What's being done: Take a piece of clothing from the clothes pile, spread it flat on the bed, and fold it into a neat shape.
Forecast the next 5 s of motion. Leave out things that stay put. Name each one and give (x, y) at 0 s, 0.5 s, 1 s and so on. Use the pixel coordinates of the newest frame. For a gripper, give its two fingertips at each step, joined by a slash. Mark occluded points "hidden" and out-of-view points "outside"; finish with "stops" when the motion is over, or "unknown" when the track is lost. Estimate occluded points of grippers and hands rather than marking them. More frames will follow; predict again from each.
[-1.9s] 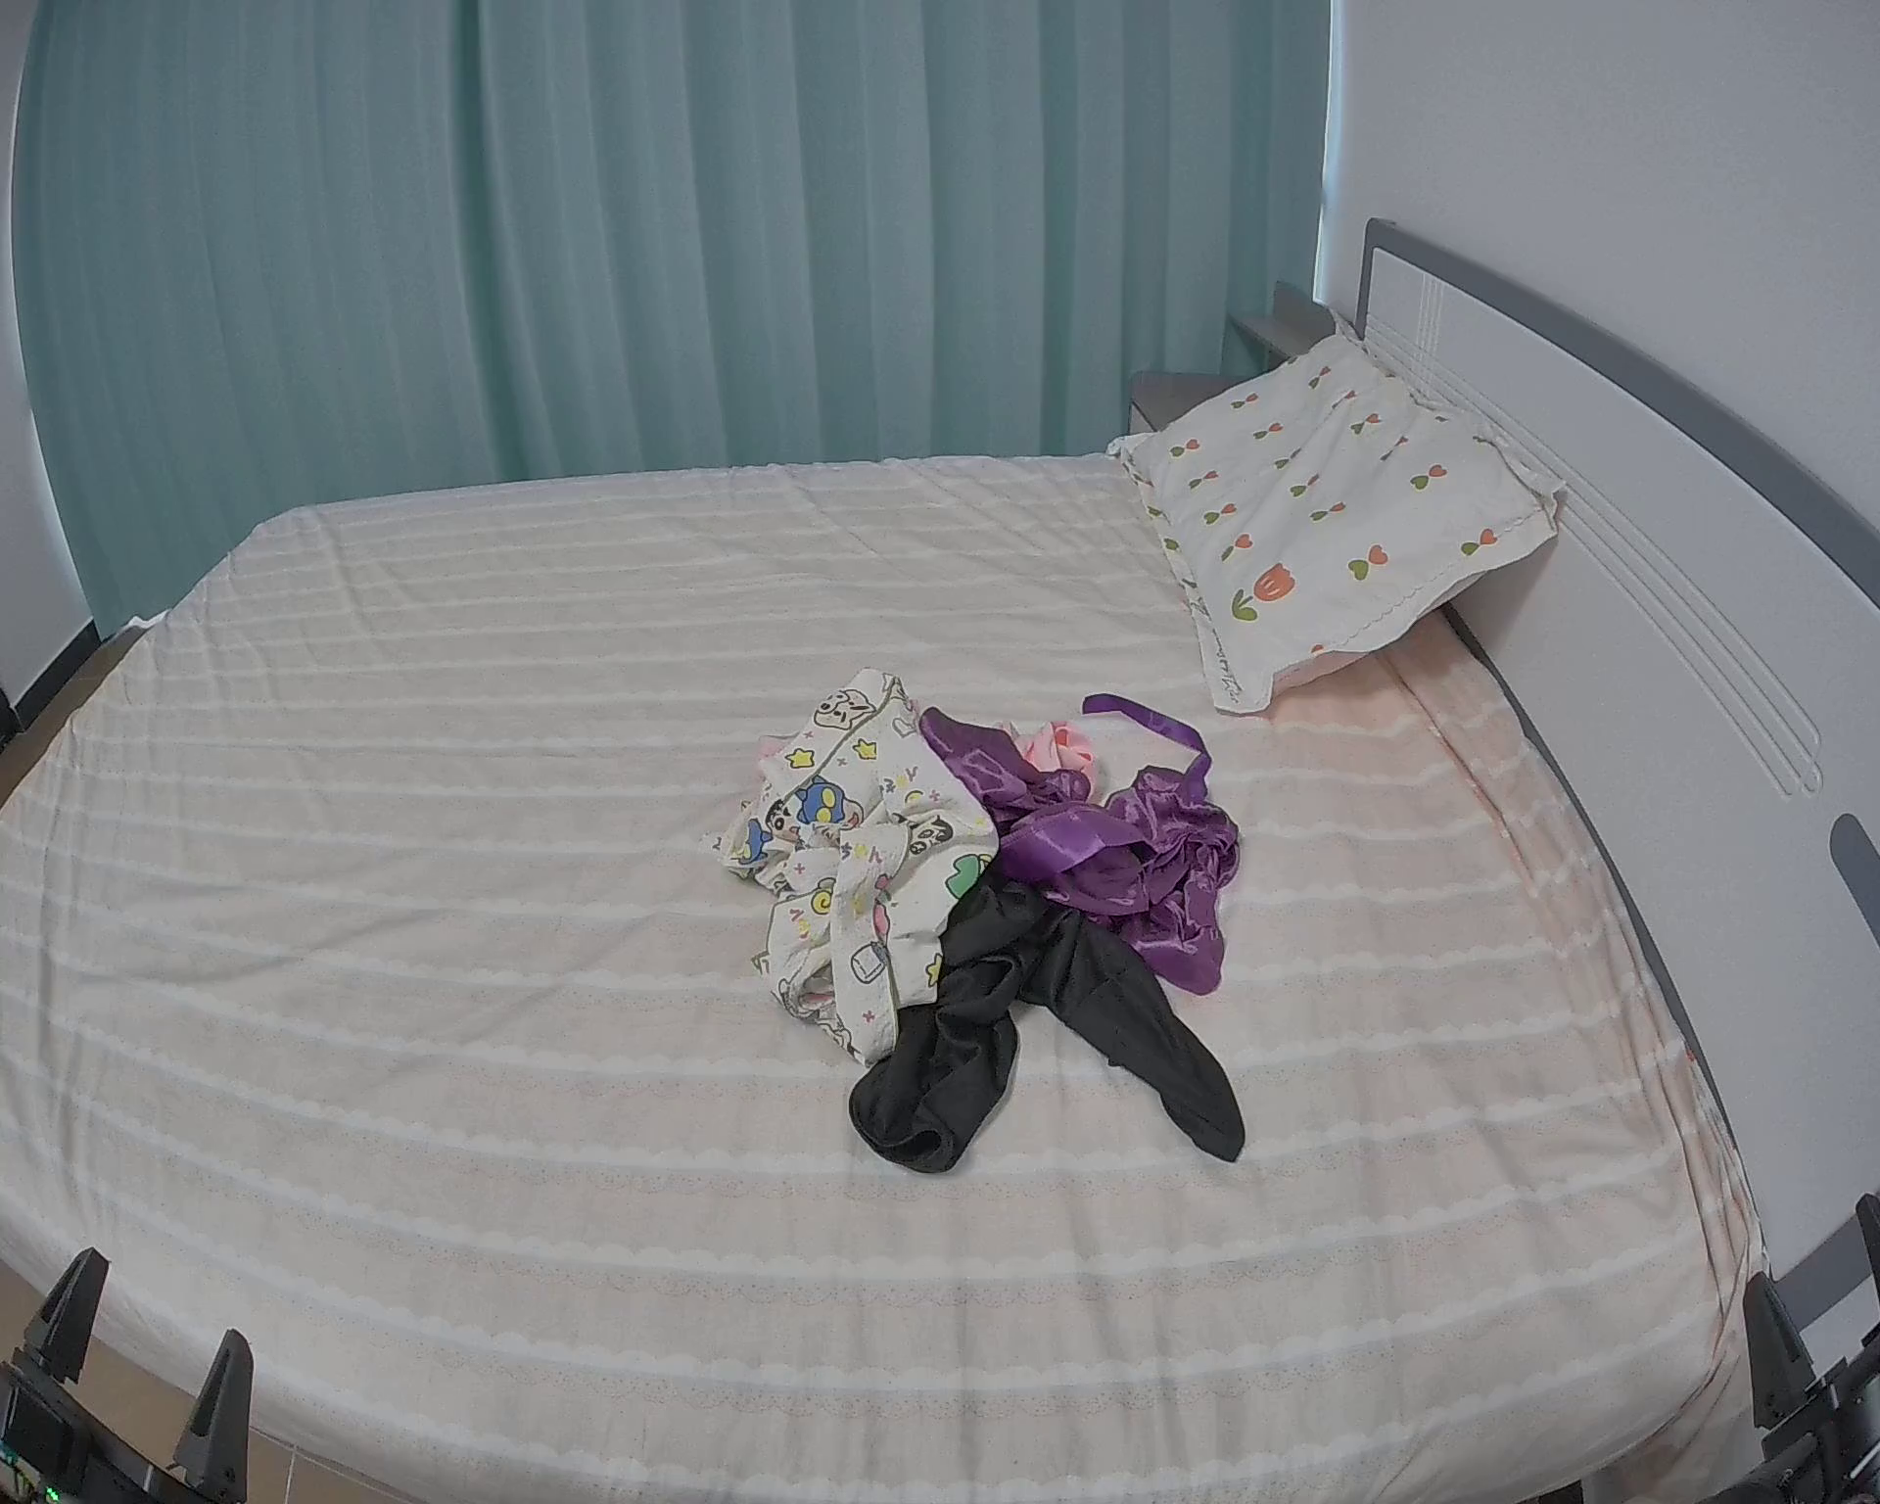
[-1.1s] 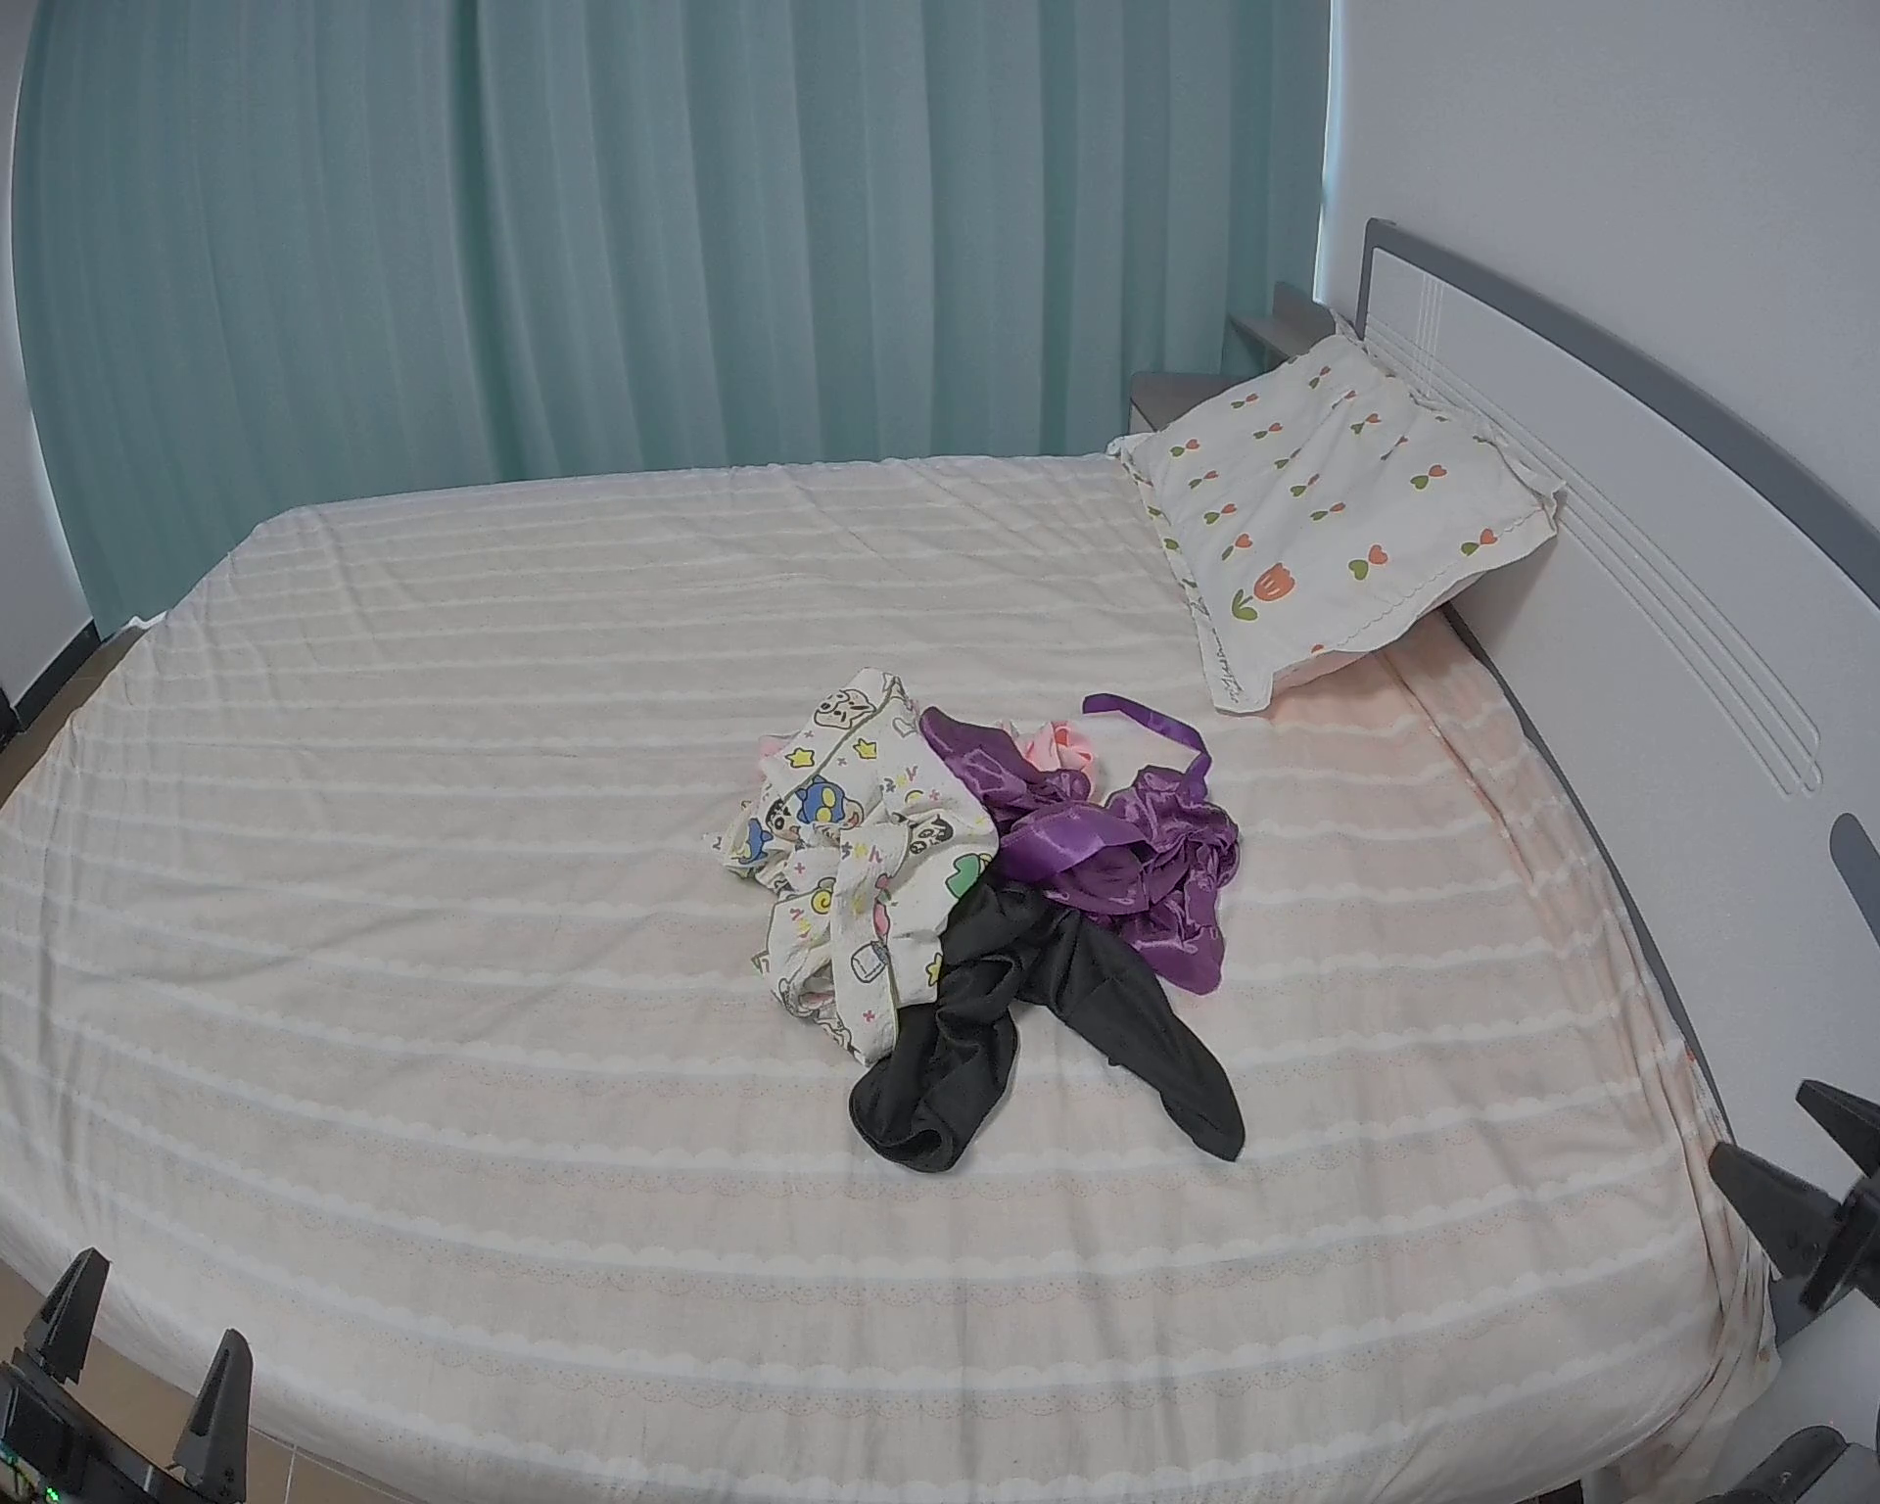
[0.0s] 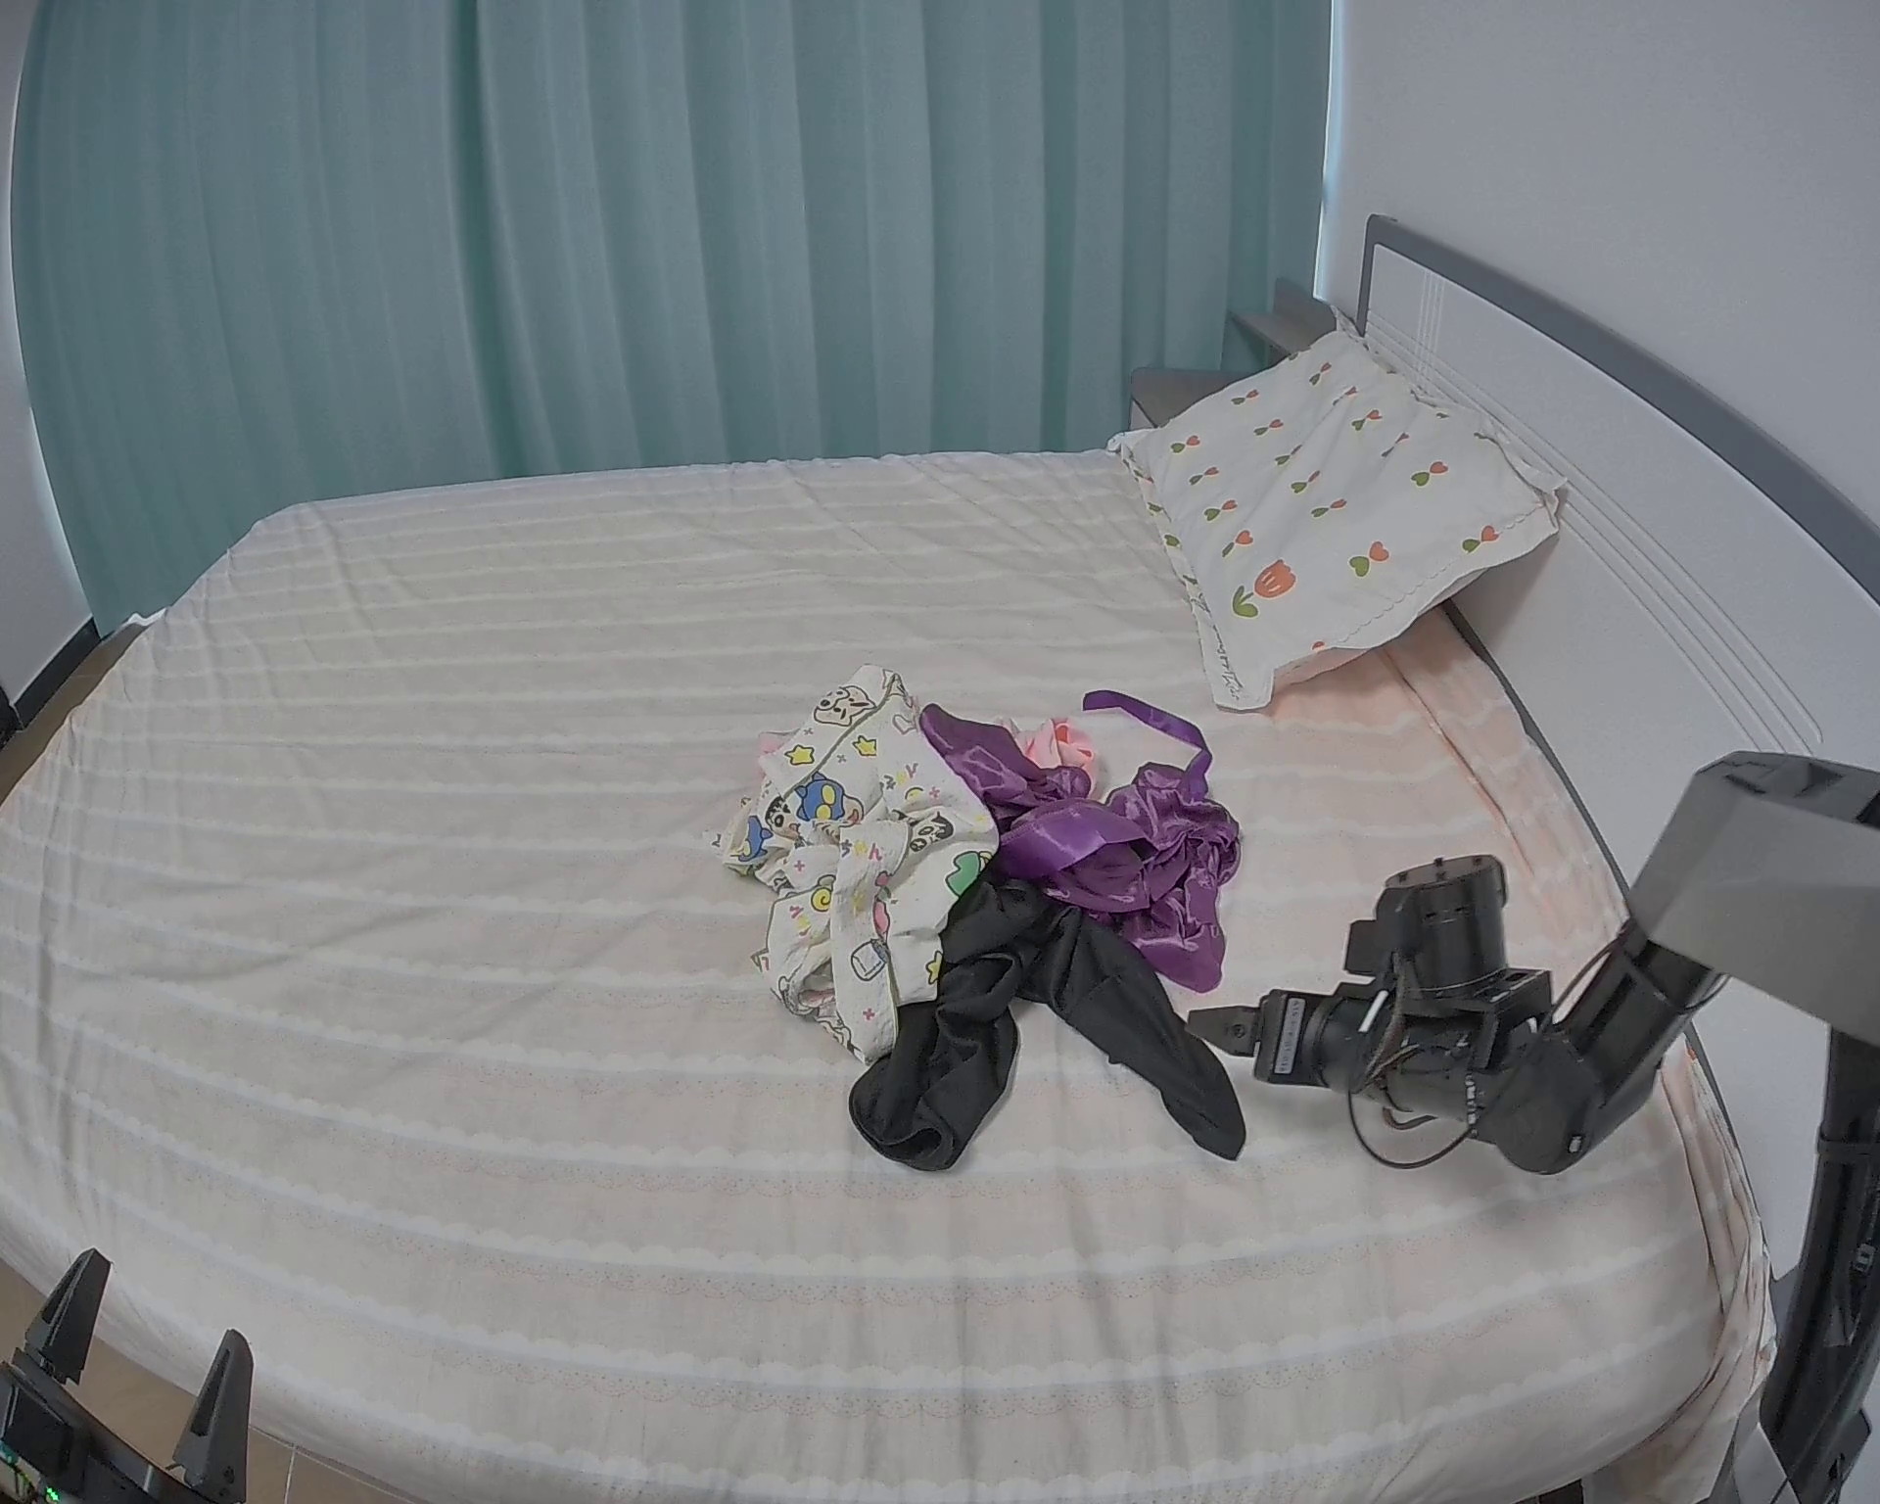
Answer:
black T-shirt: (1022, 1005) (1022, 1005) (1022, 1005) (1023, 1003) (1026, 999) (1028, 996) (1028, 996) (1028, 996) (1030, 993) (1051, 953) (1048, 887)
robot's left gripper: (100, 1256)/(233, 1333) (100, 1256)/(233, 1333) (100, 1255)/(234, 1333) (7, 1162)/(108, 1240) (186, 1131)/(305, 1203) (458, 1102)/(592, 1102) (768, 1074)/(905, 1033) (898, 1121)/(1027, 1094) (925, 1112)/(950, 1107) (902, 981)/(910, 977) (667, 712)/(674, 704)
robot's right gripper: (1197, 1014)/(1311, 1027) (1117, 1055)/(1231, 1055) (1154, 1066)/(1175, 1066) (1179, 1055)/(1187, 1056) (1195, 1048)/(1203, 1050) (1200, 1041)/(1208, 1043) (1203, 1036)/(1210, 1038) (1201, 1040)/(1208, 1042) (1198, 1037)/(1206, 1039) (1223, 945)/(1230, 948) (1393, 651)/(1398, 656)

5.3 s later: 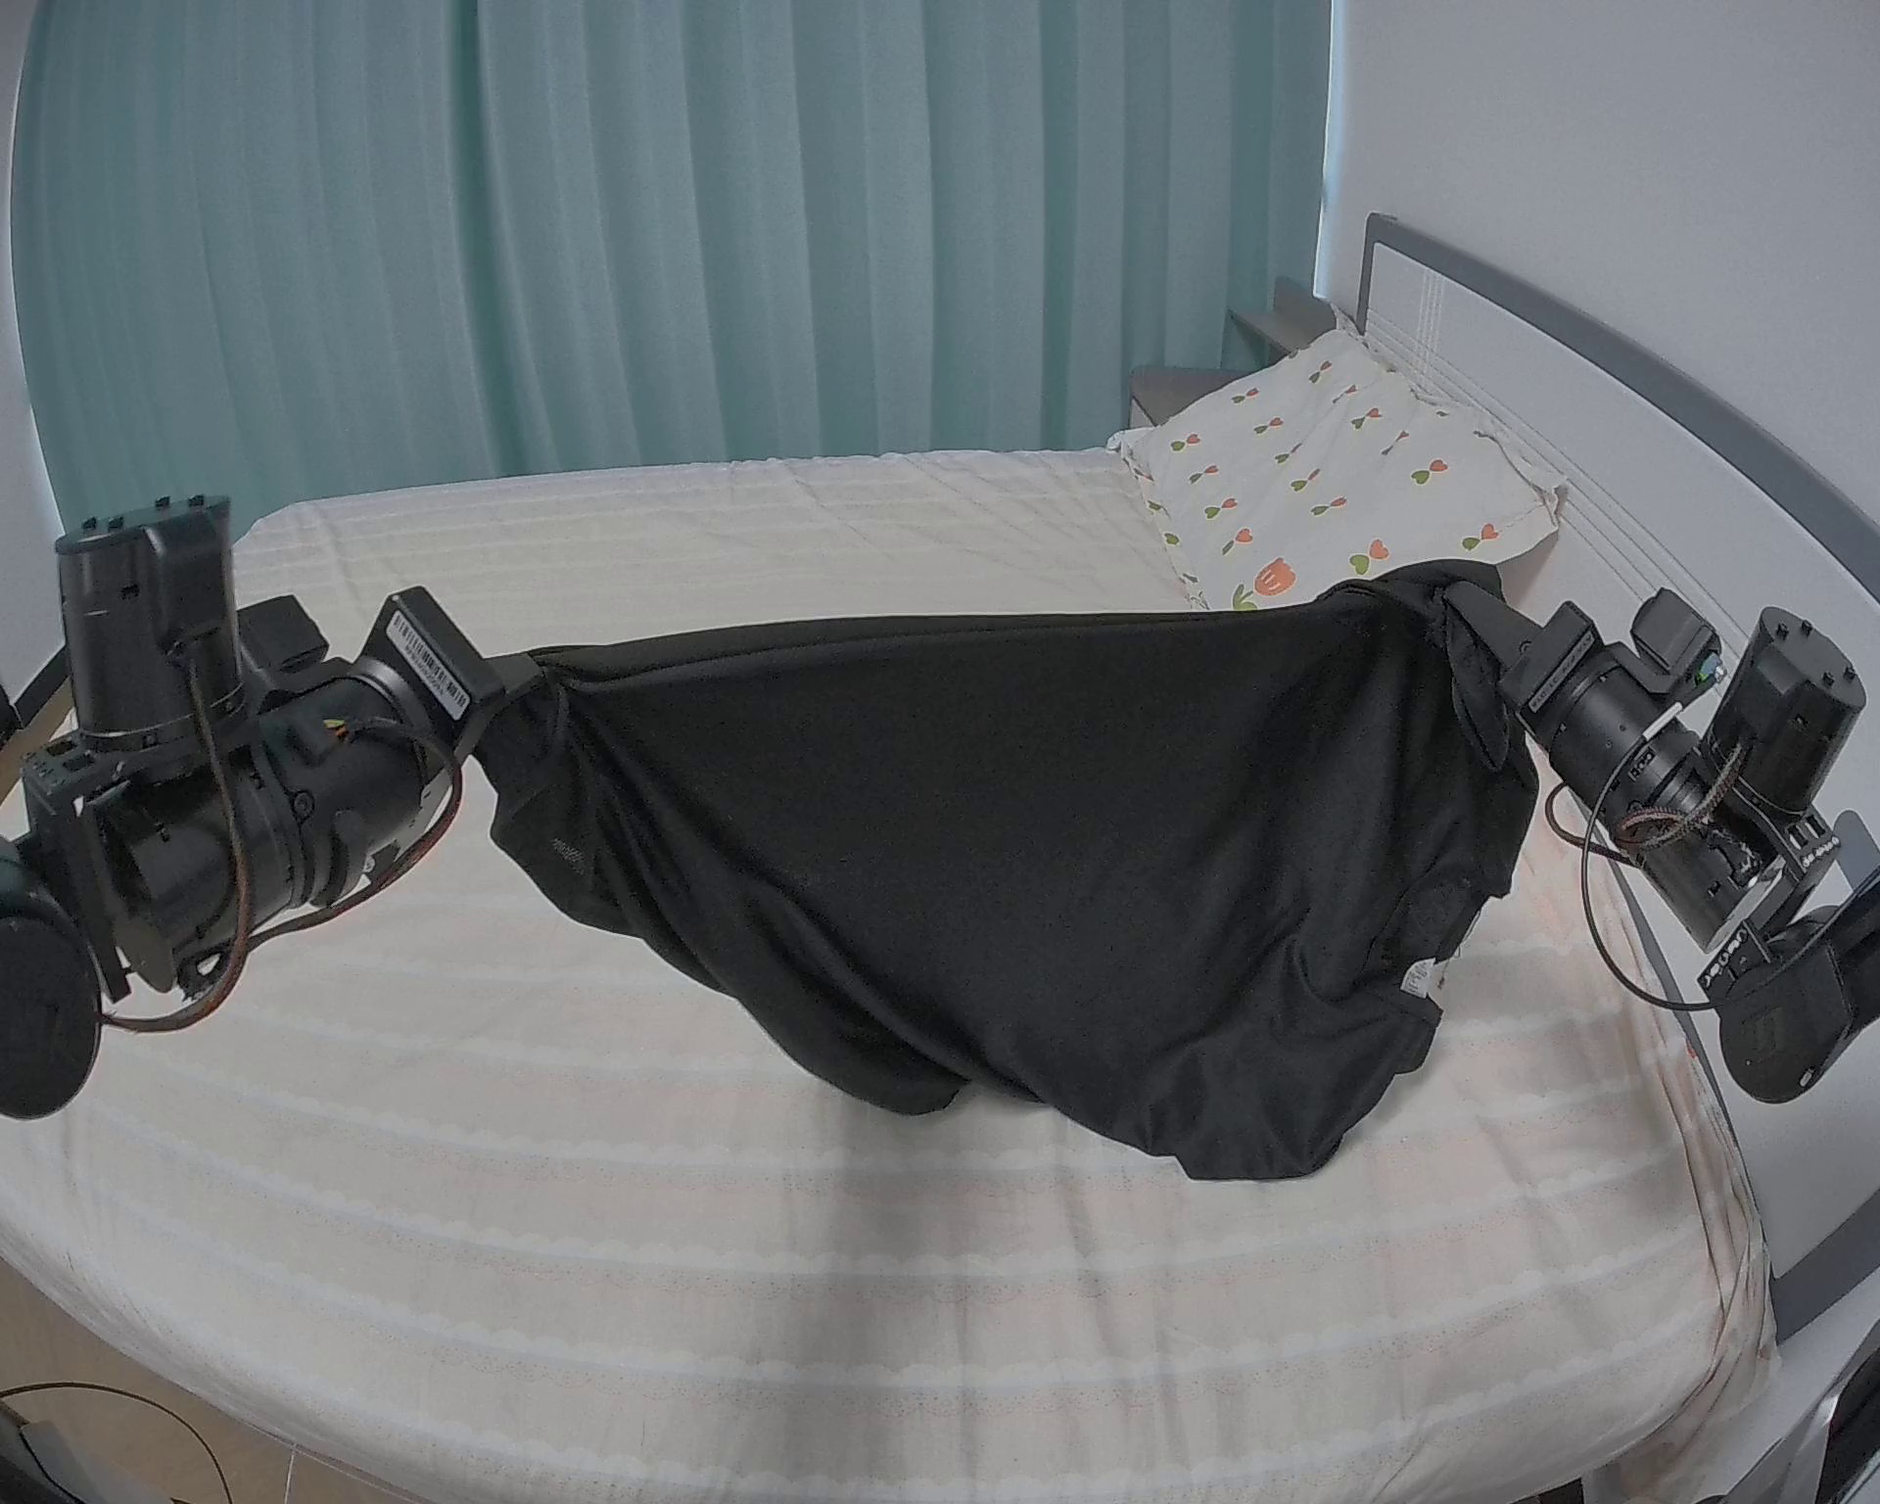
black T-shirt: (1046, 852) (1021, 908) (1008, 925) (997, 931) (988, 938) (982, 931) (981, 924) (981, 921) (988, 929) (998, 944) (1009, 960)
robot's left gripper: (523, 683)/(529, 674) (477, 801)/(483, 793) (475, 908)/(481, 900) (467, 894)/(473, 886) (453, 864)/(458, 855) (417, 805)/(422, 796) (410, 784)/(415, 774) (410, 761)/(415, 752) (410, 752)/(415, 743) (415, 777)/(420, 768) (433, 849)/(439, 840)
robot's right gripper: (1458, 590)/(1463, 596) (1450, 665)/(1455, 671) (1451, 698)/(1456, 703) (1456, 708)/(1461, 713) (1452, 682)/(1457, 688) (1438, 650)/(1442, 656) (1429, 610)/(1434, 617) (1434, 599)/(1438, 606) (1441, 600)/(1445, 607) (1449, 643)/(1453, 649) (1482, 726)/(1484, 731)

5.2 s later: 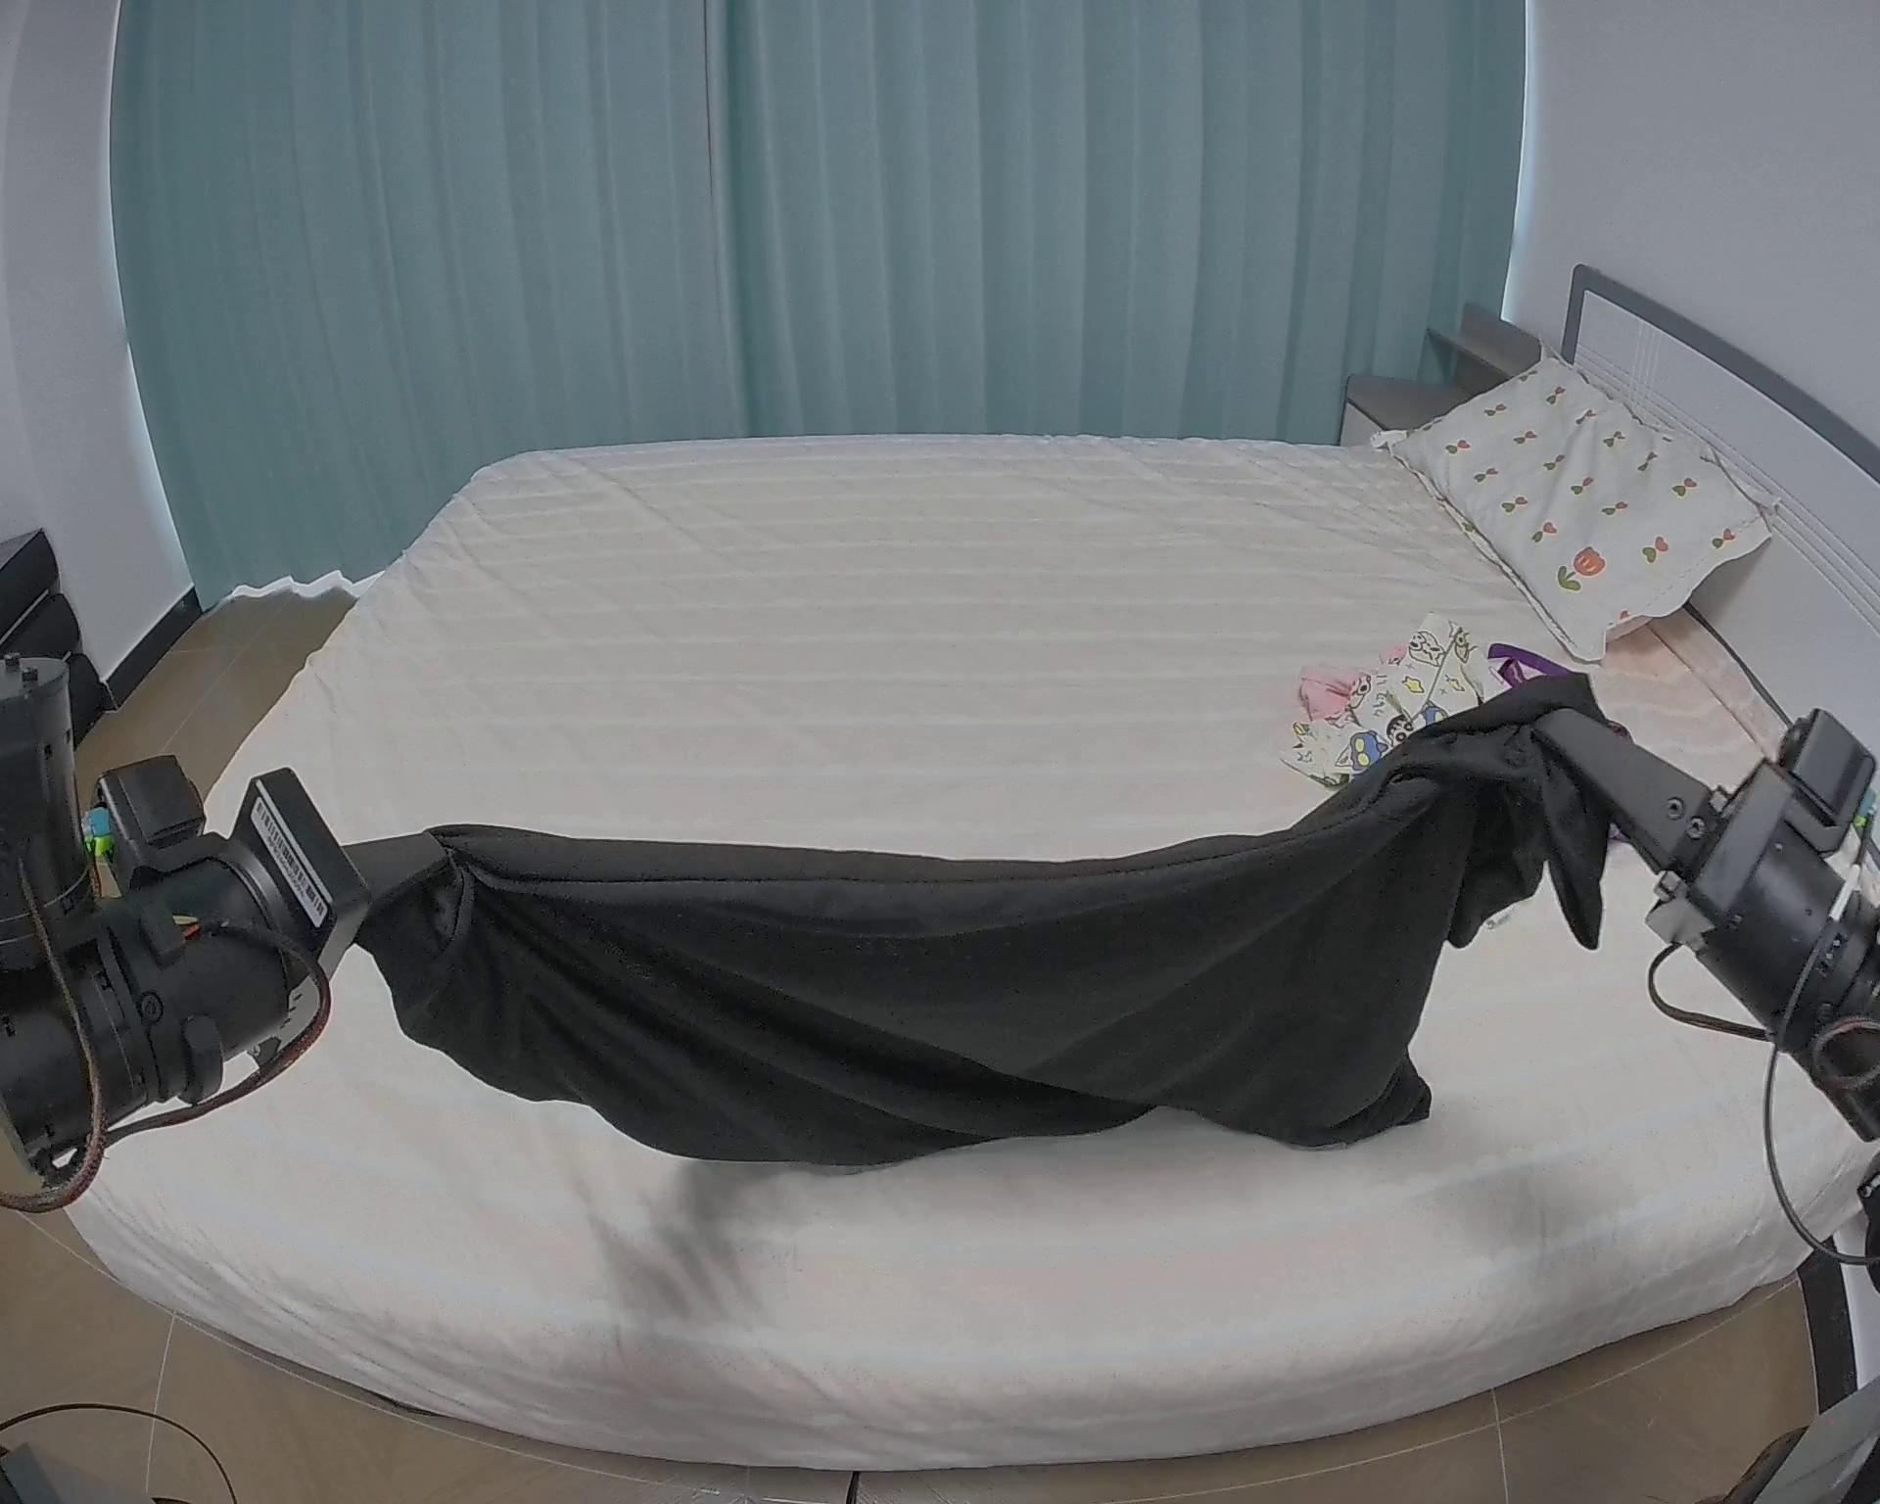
black T-shirt: (1014, 966) (1032, 899) (1044, 881) (1037, 937) (1043, 1043) (1061, 1178) (1061, 1178) (1061, 1169) (1057, 1130) (1050, 1075) (1048, 1068)
robot's left gripper: (428, 860)/(433, 851) (339, 766)/(343, 755) (407, 708)/(411, 697) (557, 684)/(563, 675) (662, 730)/(668, 723) (637, 847)/(718, 746) (610, 908)/(689, 809) (589, 1099)/(675, 1002) (580, 1222)/(673, 1132) (593, 1199)/(693, 1117) (599, 1193)/(703, 1129)
robot's right gripper: (1548, 710)/(1547, 715) (1772, 526)/(1765, 535) (1650, 387)/(1648, 399) (1497, 515)/(1500, 523) (1406, 643)/(1410, 649) (1316, 698)/(1382, 772) (1319, 790)/(1390, 861) (1377, 910)/(1449, 981) (1421, 1002)/(1483, 1082) (1419, 1024)/(1481, 1104) (1422, 1026)/(1484, 1106)

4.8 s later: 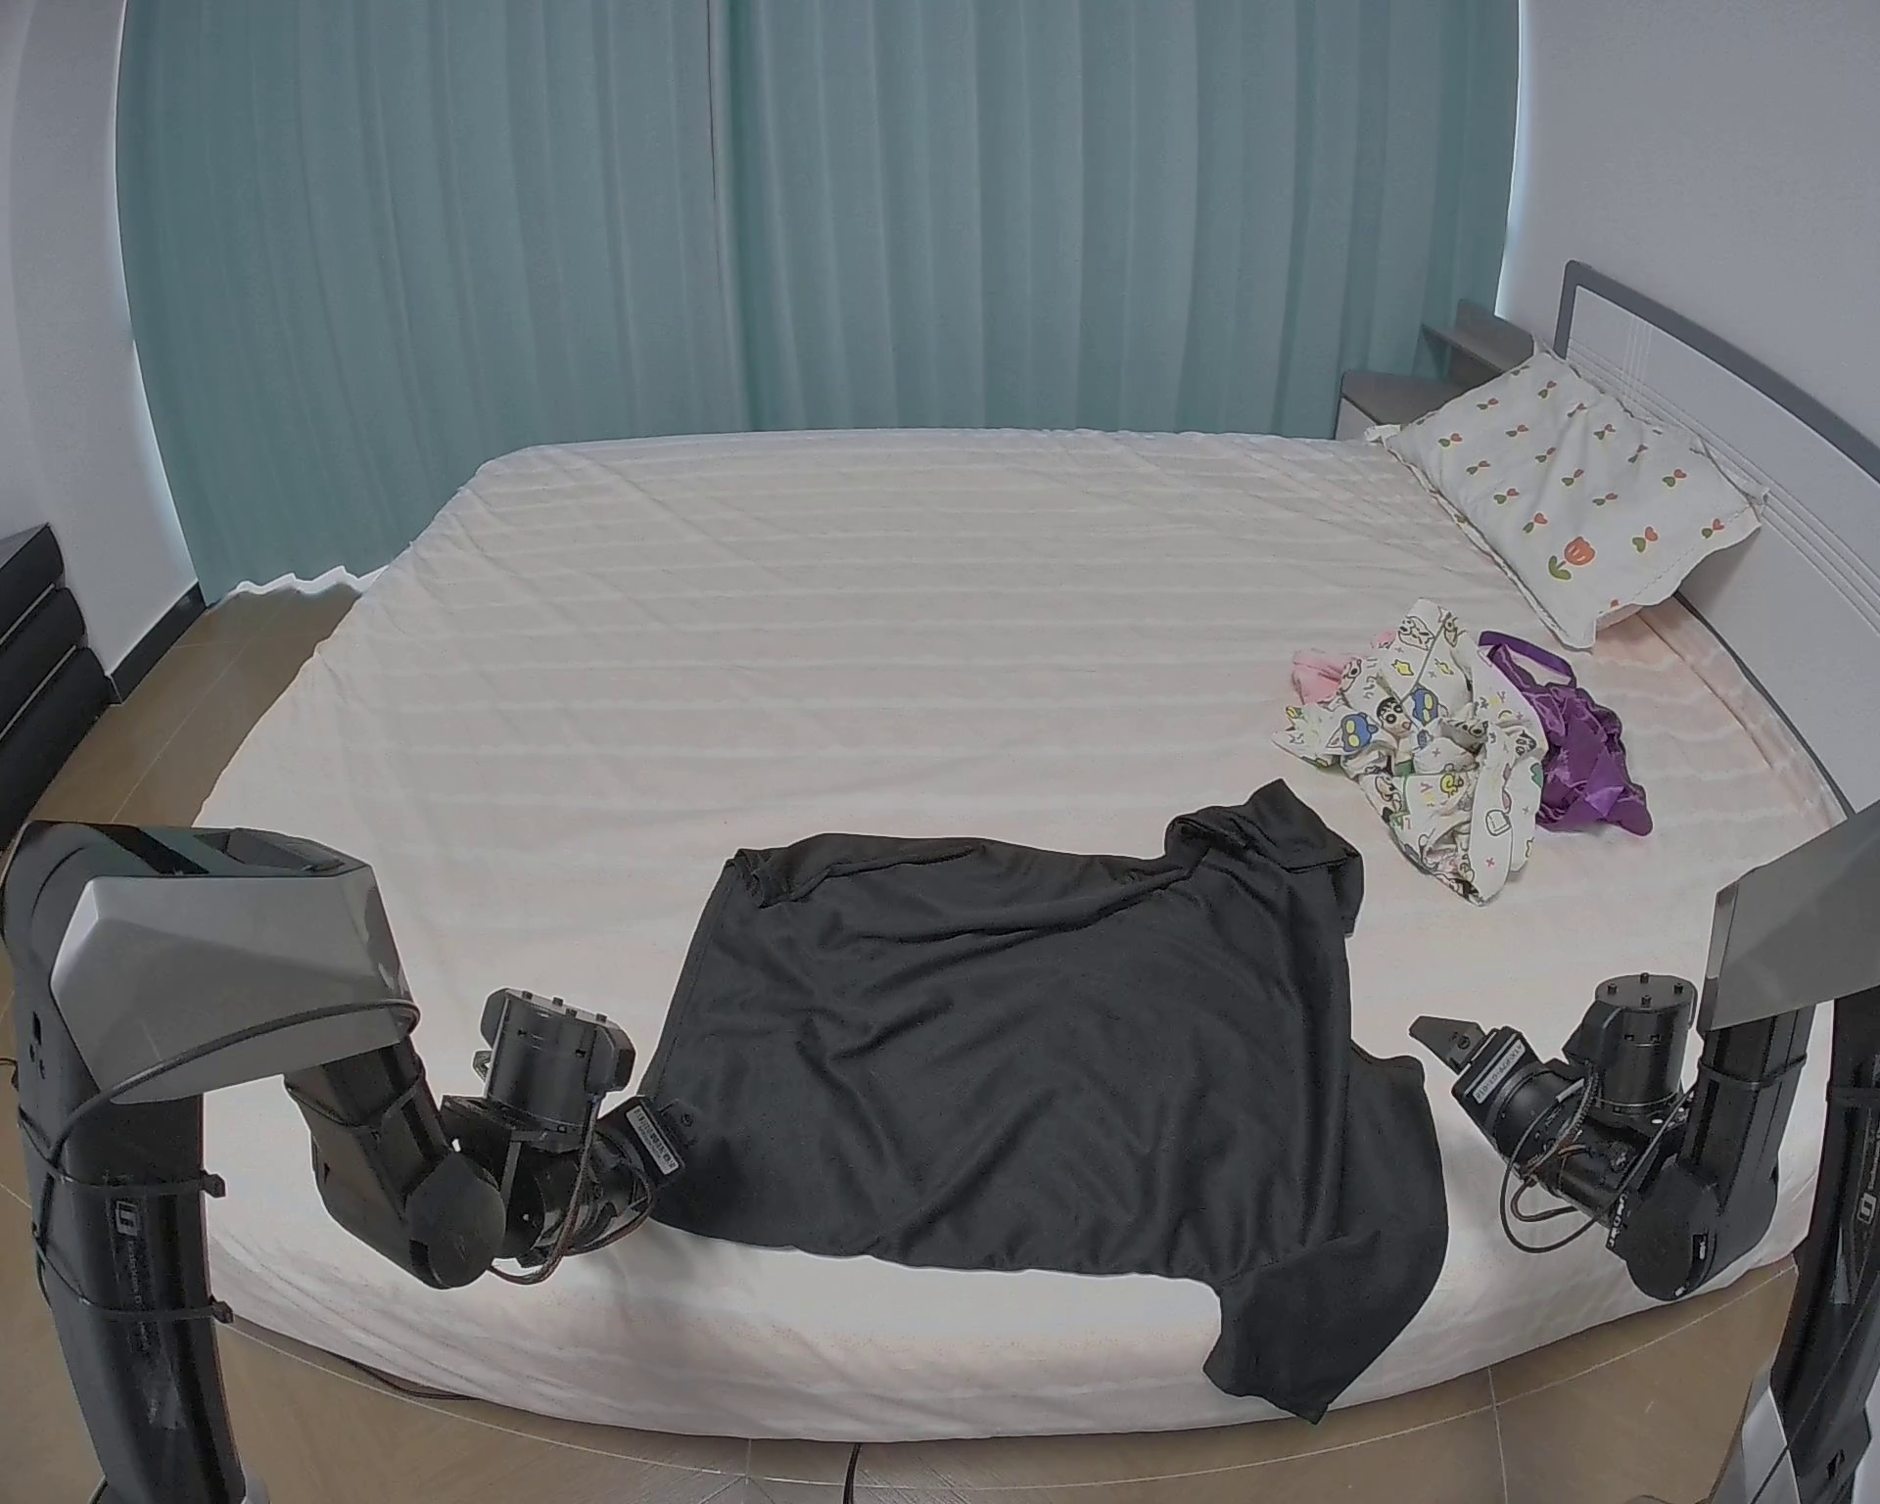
black T-shirt: (1049, 1066) (1046, 1074) (1043, 1085) (1040, 1096) (1039, 1134) (1049, 1222) (1048, 1225) (1047, 1228) (1046, 1231) (1022, 1213) (1022, 1210)
robot's left gripper: (593, 1191)/(700, 1123) (624, 1215)/(637, 1208) (570, 1300)/(577, 1298) (527, 1259)/(646, 1202) (546, 1189)/(654, 1110) (546, 1165)/(644, 1077) (601, 1072)/(693, 983) (655, 1073)/(758, 1005) (679, 1032)/(685, 1028) (606, 958)/(611, 954) (602, 960)/(607, 956)
robot's right gripper: (1421, 1025)/(1483, 1105) (1422, 1027)/(1485, 1107) (1422, 1036)/(1486, 1115) (1421, 1040)/(1486, 1118) (1421, 1038)/(1486, 1116) (1420, 1039)/(1485, 1116) (1416, 1040)/(1481, 1117) (1417, 1037)/(1482, 1115) (1418, 1037)/(1482, 1115) (1405, 981)/(1468, 1058) (1311, 892)/(1384, 960)

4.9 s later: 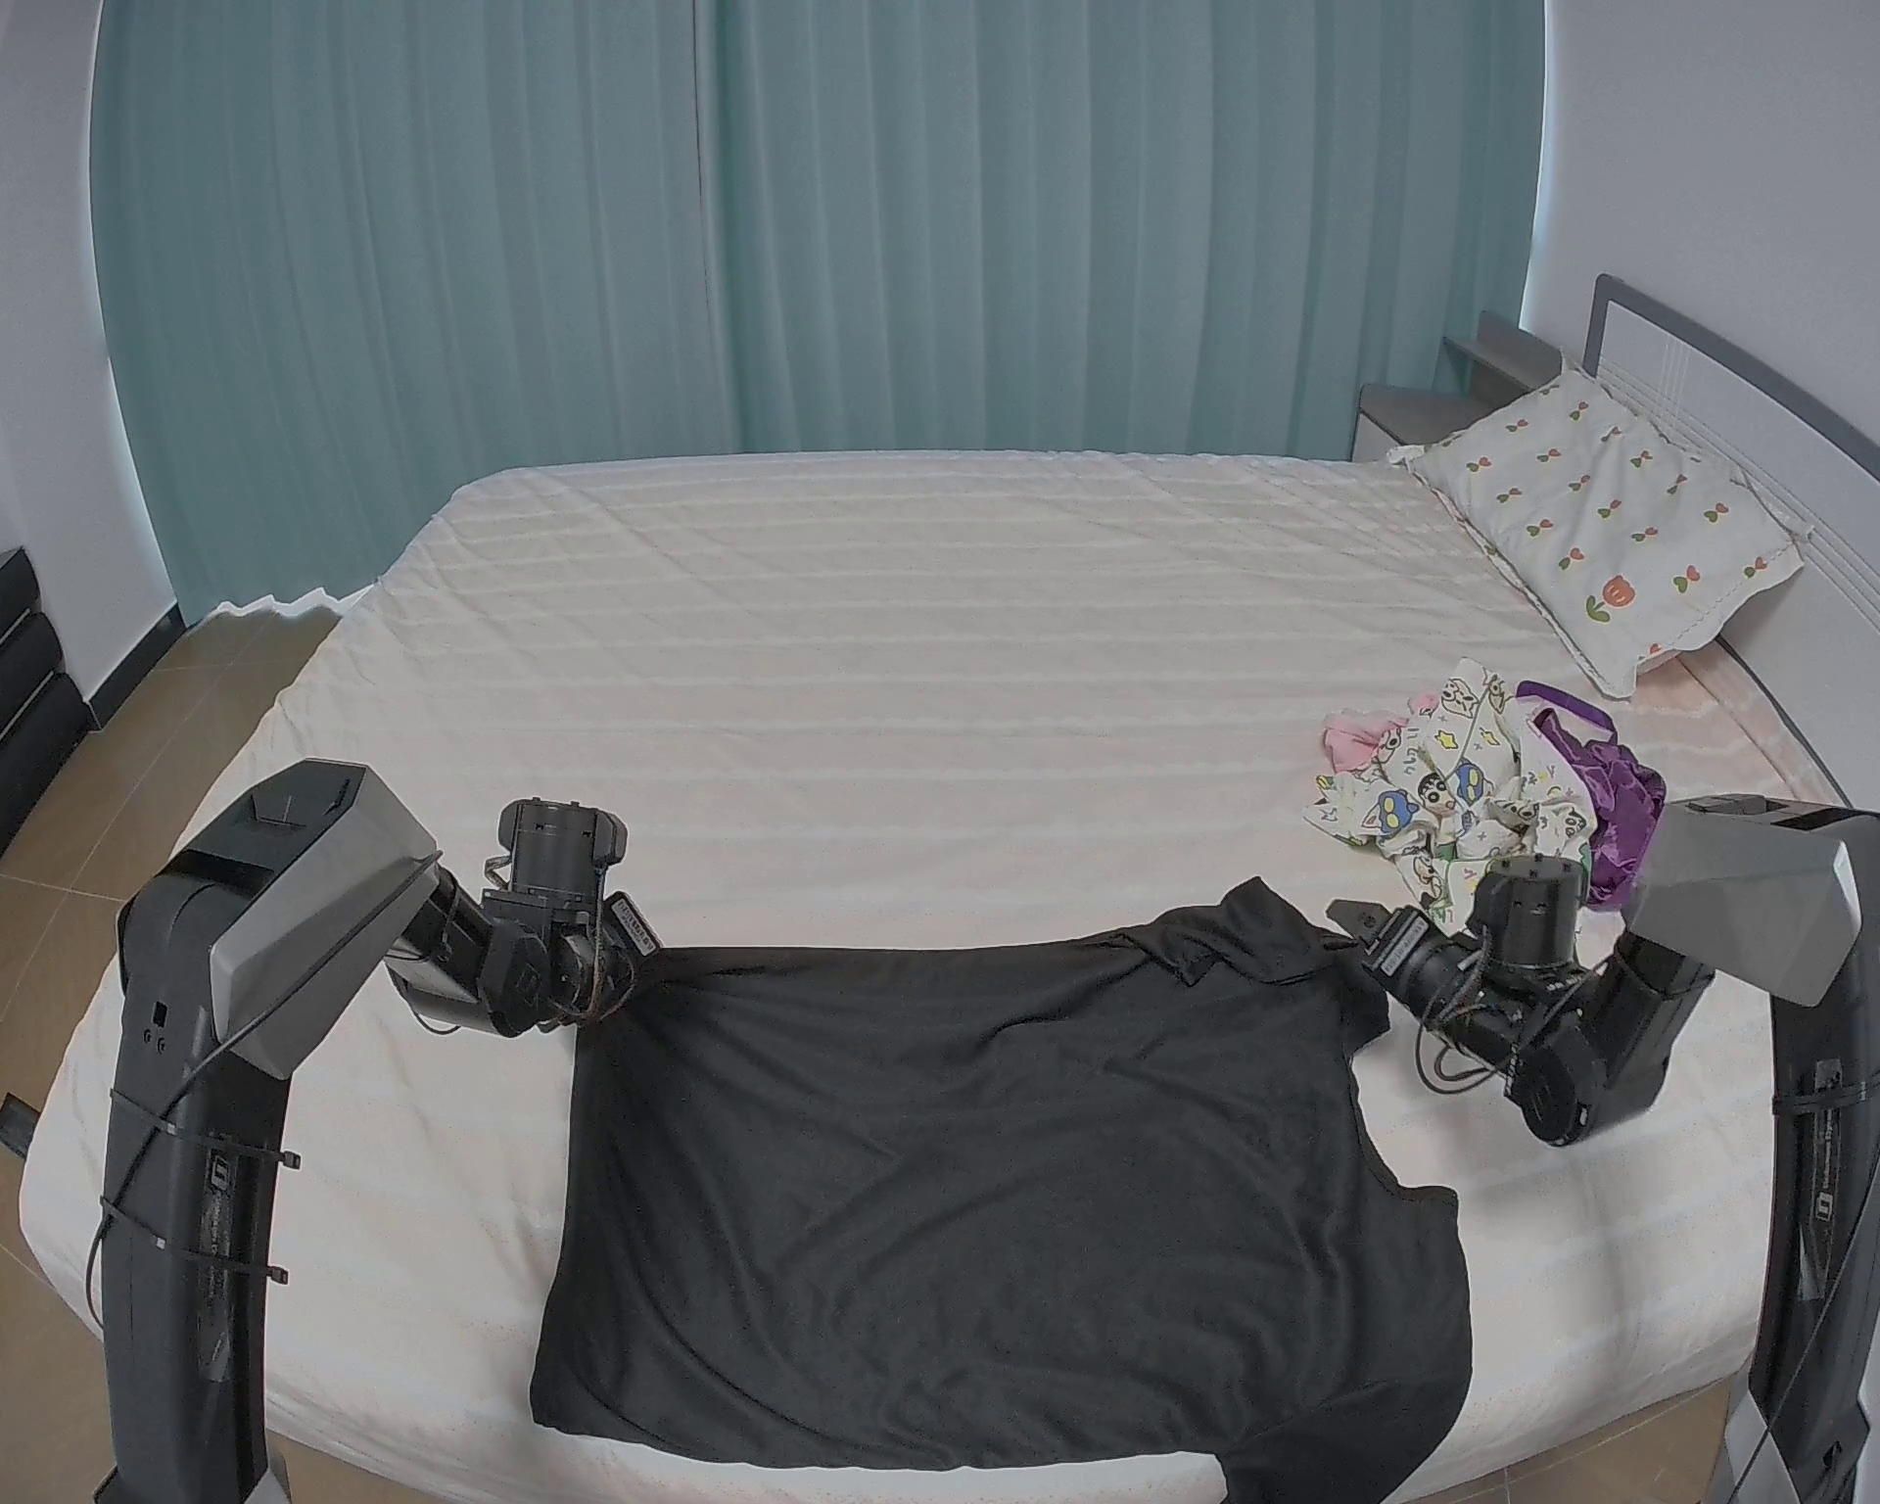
robot's left gripper: (601, 958)/(606, 955) (603, 967)/(608, 963) (601, 978)/(606, 974) (600, 960)/(605, 957) (585, 934)/(635, 896) (560, 956)/(641, 878) (574, 970)/(619, 860) stops
robot's right gripper: (1336, 909)/(1407, 978) (1235, 897)/(1322, 942) (1248, 908)/(1334, 932) (1313, 852)/(1320, 855) (1293, 816)/(1361, 842) (1269, 813)/(1348, 866) (1230, 849)/(1309, 911) (1225, 839)/(1297, 910) (1269, 707)/(1316, 795) (1227, 828)/(1293, 904) (1191, 896)/(1265, 969)

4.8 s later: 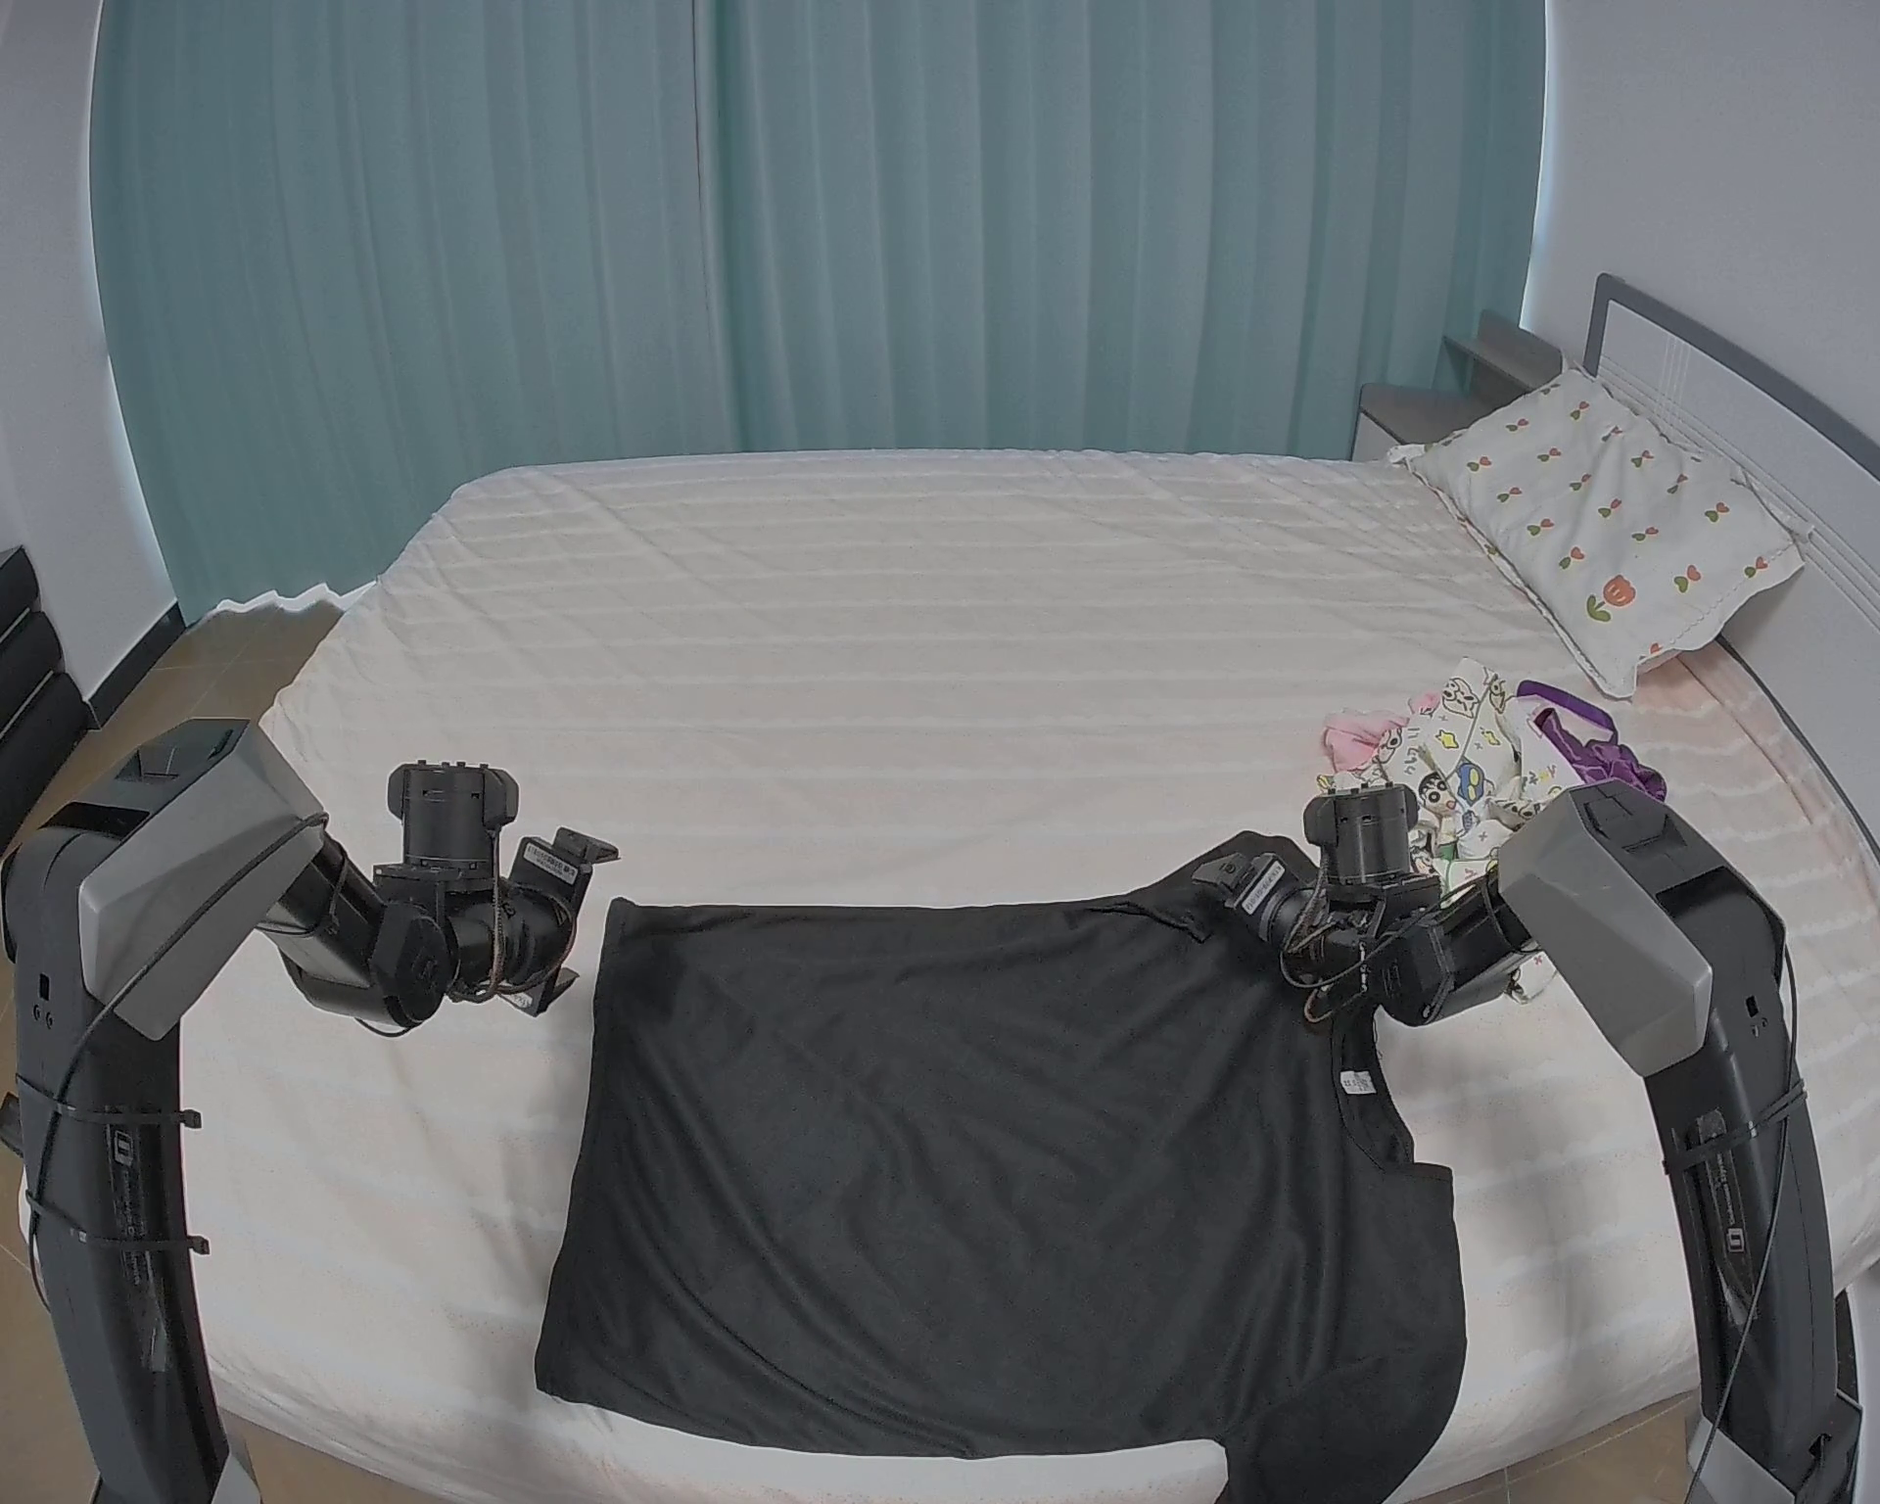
black T-shirt: (1022, 1175) (1022, 1175) (1022, 1175) (1022, 1175) (1022, 1163) (1022, 1073) (1022, 1015) stops
robot's left gripper: (570, 971)/(610, 857) (570, 976)/(608, 861) (567, 974)/(605, 859) (565, 976)/(603, 861) (553, 1063)/(606, 947) (550, 1229)/(633, 1131) (541, 1219)/(634, 1134) (552, 1196)/(651, 1123) (557, 1186)/(655, 1115) (605, 1160)/(611, 1156) (590, 1175)/(597, 1171)
robot's right gripper: (1204, 876)/(1276, 950) (1180, 860)/(1252, 934) (1238, 695)/(1293, 772) (1272, 788)/(1337, 861) (1349, 906)/(1423, 980) (1408, 977)/(1481, 1051) (1388, 1041)/(1459, 1113) (1382, 1130)/(1455, 1197) (1378, 1148)/(1454, 1213) (1369, 1155)/(1447, 1218) (1361, 1151)/(1444, 1187)

